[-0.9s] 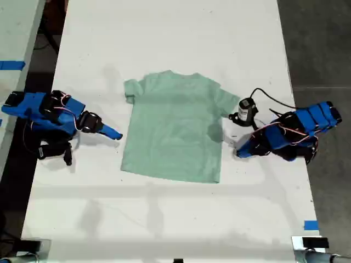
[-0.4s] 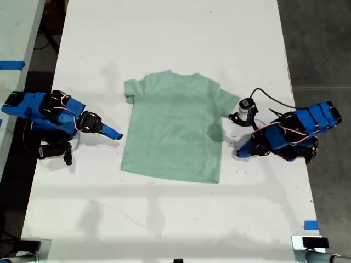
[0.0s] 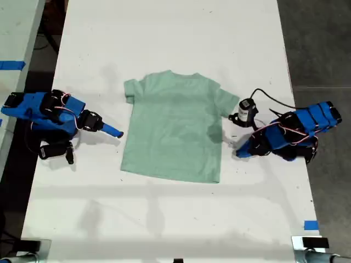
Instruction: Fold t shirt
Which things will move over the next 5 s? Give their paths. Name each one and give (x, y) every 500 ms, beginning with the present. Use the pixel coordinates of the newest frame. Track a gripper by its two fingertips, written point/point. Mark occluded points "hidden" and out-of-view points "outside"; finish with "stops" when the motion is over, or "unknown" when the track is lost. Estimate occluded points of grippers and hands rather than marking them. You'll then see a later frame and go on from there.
robot's left gripper: (120, 137)/(121, 137) (121, 132)/(124, 131) (123, 109)/(126, 107) (121, 106)/(121, 106) (121, 107)/(121, 107) (121, 107)/(121, 107) (121, 107)/(121, 107) (121, 107)/(121, 107) (121, 107)/(121, 107) (122, 110)/(122, 110) (122, 113)/(122, 113)
robot's right gripper: (239, 153)/(238, 154) (236, 148)/(235, 148) (243, 113)/(241, 112) (248, 100)/(236, 94) (233, 99)/(231, 98) (235, 82)/(234, 82) (198, 92)/(198, 92) (186, 100)/(176, 100) (219, 101)/(215, 100) (231, 133)/(230, 133) (234, 132)/(234, 132)

